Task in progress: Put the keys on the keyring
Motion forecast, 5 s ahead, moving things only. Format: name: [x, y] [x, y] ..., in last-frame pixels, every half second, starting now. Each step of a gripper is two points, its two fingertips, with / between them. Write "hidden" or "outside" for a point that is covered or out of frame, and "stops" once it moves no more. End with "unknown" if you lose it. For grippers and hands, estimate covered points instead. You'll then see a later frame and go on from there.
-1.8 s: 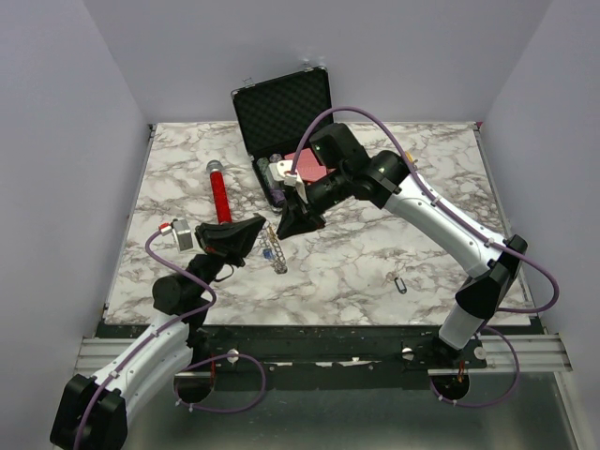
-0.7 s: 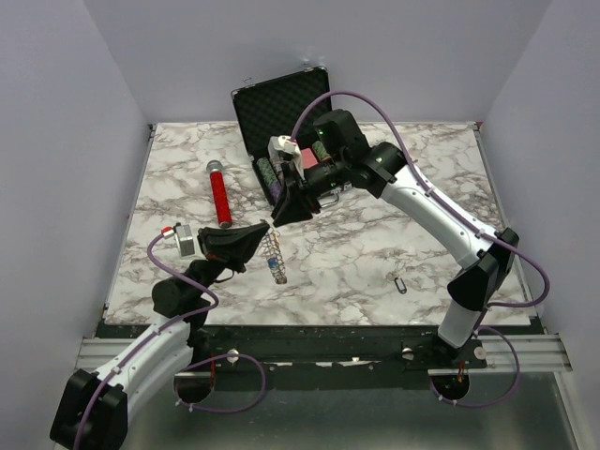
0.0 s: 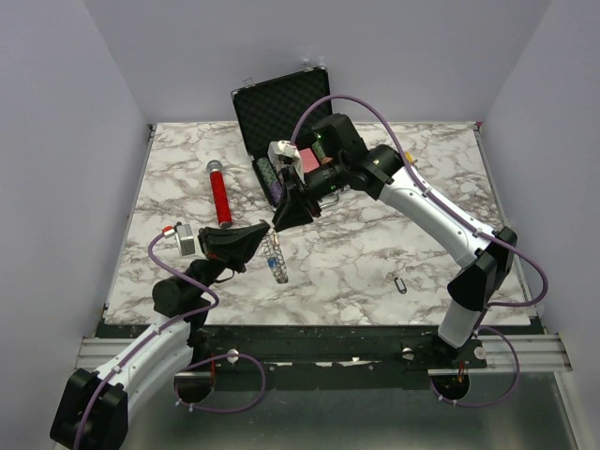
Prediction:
large metal keyring with small rings: [274, 252] [275, 251] [275, 251] [274, 252] [281, 254] [301, 248] [305, 248] [309, 248] [311, 250] [312, 251] [306, 253]
key with blue tag: [272, 261] [270, 259] [271, 259] [271, 260] [277, 263] [295, 255] [297, 256] [301, 257] [303, 258] stops
key with yellow tag: [276, 238] [277, 241] [277, 241] [277, 241] [284, 243] [306, 237] [310, 238] [312, 238] [313, 238] [313, 238] [309, 242]
robot's left gripper: [267, 223]/[267, 223] [267, 223]/[267, 223] [267, 223]/[267, 223] [267, 223]/[267, 223] [250, 216]/[264, 240] [264, 220]/[281, 251] [294, 234]/[303, 257] [300, 228]/[305, 238] [305, 233]/[307, 237] [307, 232]/[309, 234] [306, 230]/[306, 230]
robot's right gripper: [274, 229]/[273, 223] [272, 231]/[270, 225] [271, 233]/[269, 228] [270, 233]/[270, 233] [276, 236]/[276, 236] [298, 230]/[298, 230] [307, 231]/[307, 231] stops

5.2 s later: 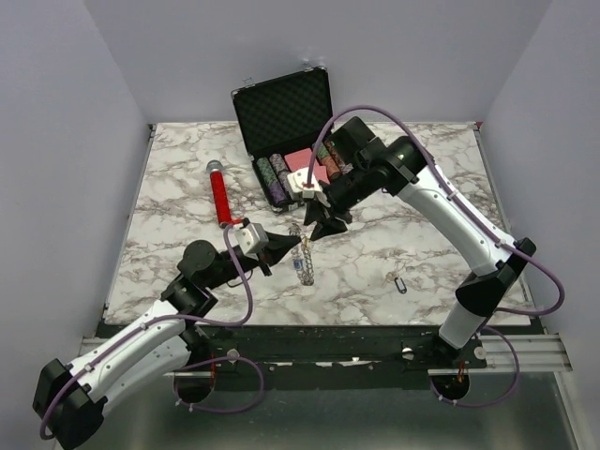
robot's left gripper: [301, 237]/[301, 237] [295, 244]/[295, 244] [295, 243]/[295, 243] [296, 243]/[296, 243] [295, 241]/[295, 241] [293, 240]/[293, 240] [291, 240]/[291, 240] [278, 226]/[291, 244] [295, 232]/[303, 248] [302, 240]/[305, 246] [306, 244]/[306, 244]
robot's right gripper: [312, 238]/[306, 224] [305, 236]/[302, 227] [299, 234]/[298, 229] [298, 236]/[296, 233] [296, 240]/[296, 238] [295, 241]/[295, 241] [294, 241]/[294, 241] [304, 242]/[304, 242] stops

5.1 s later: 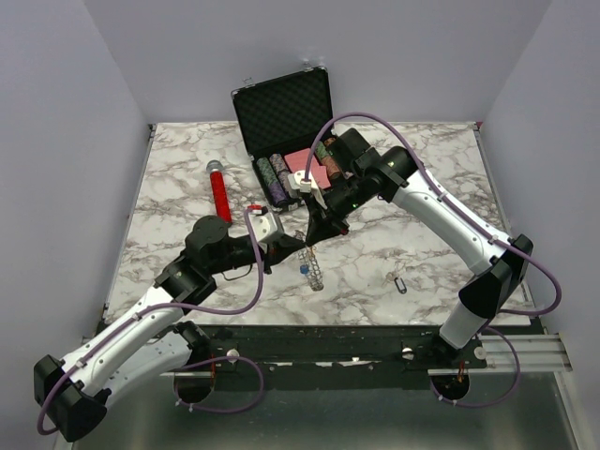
large metal keyring with small rings: [308, 260] [298, 256] [289, 241] [291, 233] [293, 231] [282, 232] [279, 239] [287, 246] [288, 252] [289, 254] [295, 254]
key with blue tag: [305, 267] [297, 265] [288, 249] [296, 245] [298, 243] [274, 237] [273, 248] [292, 251] [281, 260] [277, 265] [288, 262]
key with yellow tag: [311, 251] [297, 244] [287, 227] [290, 217] [289, 216] [284, 216] [280, 224] [285, 235] [290, 239] [294, 240] [297, 241]
robot's left gripper: [306, 244]/[306, 244] [295, 244]/[295, 244] [280, 216]/[280, 216] [282, 209]/[282, 209] [282, 207]/[282, 207] [278, 207]/[278, 207] [273, 216]/[273, 216] [279, 227]/[279, 227] [284, 233]/[284, 233] [288, 235]/[288, 235] [291, 237]/[291, 237]
robot's right gripper: [306, 243]/[306, 243] [313, 228]/[309, 215] [309, 216]/[306, 201] [297, 212]/[294, 195] [293, 214]/[289, 197] [295, 215]/[291, 198] [297, 221]/[293, 203] [300, 213]/[296, 197] [296, 212]/[293, 200] [298, 205]/[295, 196] [297, 206]/[295, 198]

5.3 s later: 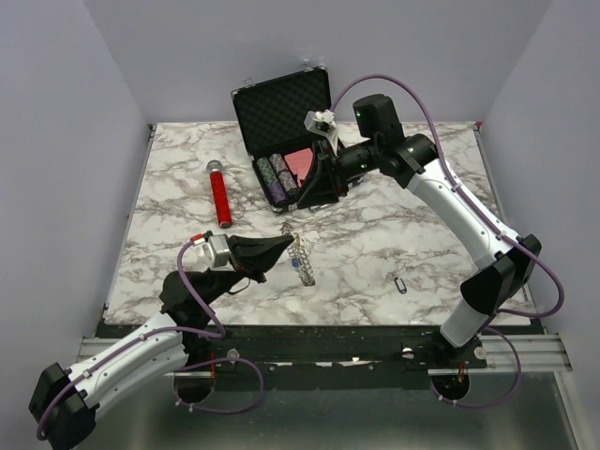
key with blue tag: [295, 261] [294, 259] [287, 260] [289, 257] [284, 260] [286, 262] [289, 259] [291, 258] [307, 254] [305, 259] [299, 268]
key with yellow tag: [298, 242] [296, 239] [296, 238] [295, 238] [295, 239] [291, 241] [291, 241] [295, 244] [304, 248] [309, 243] [310, 244]
robot's left gripper: [292, 236]/[292, 236] [291, 233]/[291, 233] [289, 229]/[289, 229] [288, 228]/[288, 228] [287, 227]/[287, 227] [286, 226]/[286, 226] [284, 227]/[284, 227] [267, 222]/[281, 242] [277, 222]/[293, 250] [297, 239]/[302, 251] [302, 237]/[303, 241]
robot's right gripper: [297, 205]/[295, 199] [295, 220]/[293, 215] [293, 225]/[291, 221] [291, 228]/[289, 225] [291, 230]/[290, 228] [290, 233]/[288, 229] [288, 230]/[288, 230] [294, 232]/[294, 232] [299, 239]/[299, 239] [304, 236]/[304, 236] [305, 237]/[305, 237]

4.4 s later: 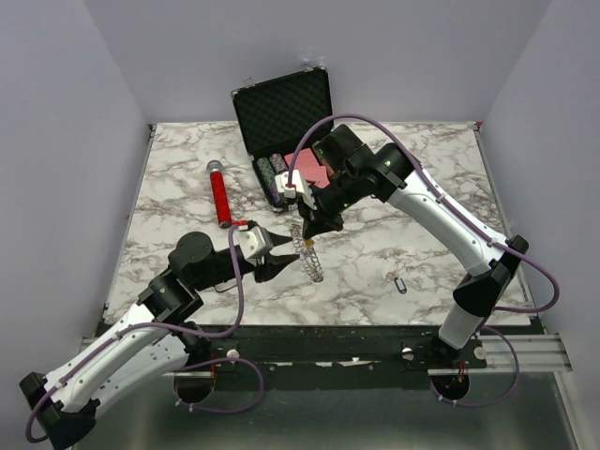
large metal keyring with small rings: [307, 253] [307, 256] [305, 256] [306, 254] [307, 255] [310, 256] [308, 256] [303, 259] [299, 261] [294, 258] [292, 248]
key with blue tag: [307, 257] [300, 266] [306, 262] [313, 259] [308, 263] [305, 265] [299, 265] [295, 266] [293, 268] [286, 271] [291, 261]
key with yellow tag: [308, 243] [310, 244] [311, 244] [312, 244] [312, 244] [312, 244] [312, 244] [308, 246] [303, 246] [296, 244] [292, 234]
robot's left gripper: [294, 240]/[300, 255] [302, 237]/[303, 241] [303, 236]/[305, 241] [302, 234]/[305, 242] [297, 230]/[302, 239] [300, 234]/[305, 243] [305, 237]/[308, 243] [307, 239]/[307, 239] [300, 248]/[300, 248] [290, 239]/[290, 239] [285, 229]/[285, 229]
robot's right gripper: [304, 236]/[304, 236] [304, 237]/[304, 237] [306, 237]/[306, 237] [306, 237]/[306, 237] [305, 238]/[305, 238] [305, 237]/[305, 237] [304, 237]/[304, 237] [304, 239]/[304, 237] [310, 241]/[307, 228] [306, 241]/[303, 228] [294, 231]/[292, 218]

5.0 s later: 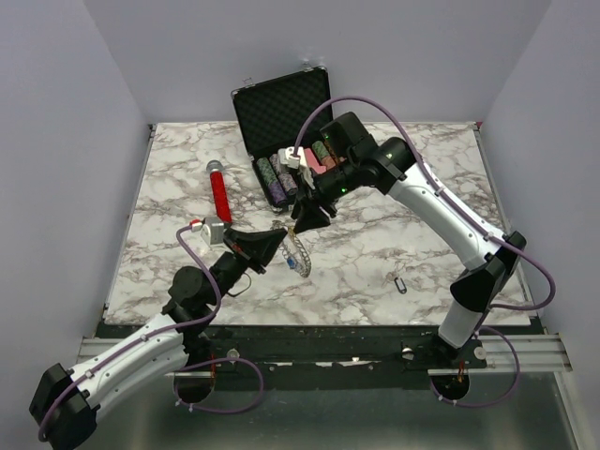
large metal keyring with small rings: [292, 248] [287, 243] [284, 242] [284, 249] [287, 260] [290, 262] [290, 262] [290, 262] [291, 265] [295, 268] [298, 266]
key with blue tag: [291, 261] [281, 249] [277, 251] [279, 260] [282, 269] [281, 268] [283, 268] [283, 270] [285, 272] [294, 272] [299, 270]
key with yellow tag: [292, 233] [288, 230] [285, 230] [285, 237] [287, 247] [292, 251] [292, 251] [293, 251] [295, 253] [298, 258] [300, 257]
robot's left gripper: [285, 229]/[285, 229] [282, 226]/[282, 226] [278, 222]/[278, 222] [276, 224]/[276, 224] [284, 241]/[284, 241] [287, 244]/[287, 244] [286, 243]/[286, 243] [287, 243]/[287, 243] [280, 240]/[285, 249] [271, 233]/[288, 260] [289, 246]/[296, 260]
robot's right gripper: [294, 231]/[292, 218] [289, 225]/[289, 225] [288, 226]/[288, 226] [288, 239]/[286, 231] [292, 231]/[290, 221] [291, 246]/[288, 237] [289, 244]/[287, 239] [287, 243]/[287, 243] [289, 246]/[289, 246] [294, 251]/[294, 251] [296, 249]/[296, 249]

